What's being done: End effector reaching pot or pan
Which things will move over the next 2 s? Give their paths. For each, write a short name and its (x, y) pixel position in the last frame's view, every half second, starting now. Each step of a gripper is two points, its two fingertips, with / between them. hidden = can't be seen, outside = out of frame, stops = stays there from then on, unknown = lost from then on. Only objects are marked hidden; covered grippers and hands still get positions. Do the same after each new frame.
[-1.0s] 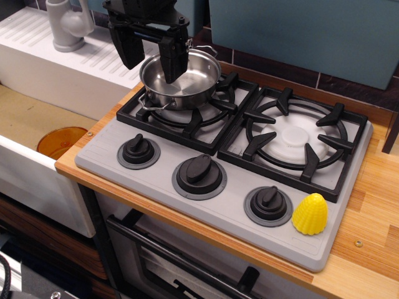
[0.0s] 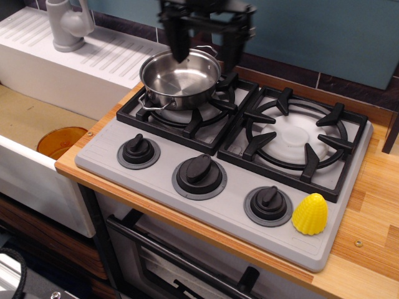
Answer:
black robot gripper: (180, 61)/(228, 70) (190, 72)/(236, 83) (201, 82)/(244, 95) (197, 95)/(239, 111) (210, 102)/(251, 118)

